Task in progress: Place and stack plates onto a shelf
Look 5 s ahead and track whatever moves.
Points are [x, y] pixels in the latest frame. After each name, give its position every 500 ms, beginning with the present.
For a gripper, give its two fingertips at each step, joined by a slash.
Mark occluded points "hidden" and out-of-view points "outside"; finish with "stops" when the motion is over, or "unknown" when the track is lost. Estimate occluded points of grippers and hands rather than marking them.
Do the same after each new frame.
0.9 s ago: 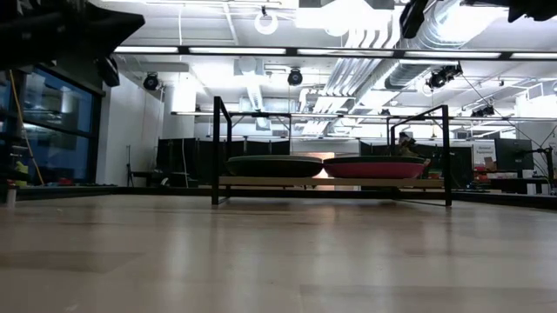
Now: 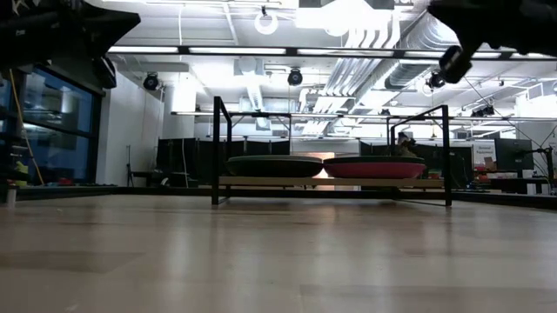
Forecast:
robot's left gripper: [141, 18]/[141, 18] [141, 20]/[141, 19] [141, 21]/[141, 21] [141, 21]/[141, 21] [147, 64]/[147, 64] [145, 73]/[145, 73] stops
robot's right gripper: [427, 8]/[427, 8] [447, 22]/[447, 22] [454, 37]/[454, 37] [452, 48]/[452, 48] [454, 65]/[454, 65] [454, 65]/[454, 65] [451, 67]/[451, 67] stops

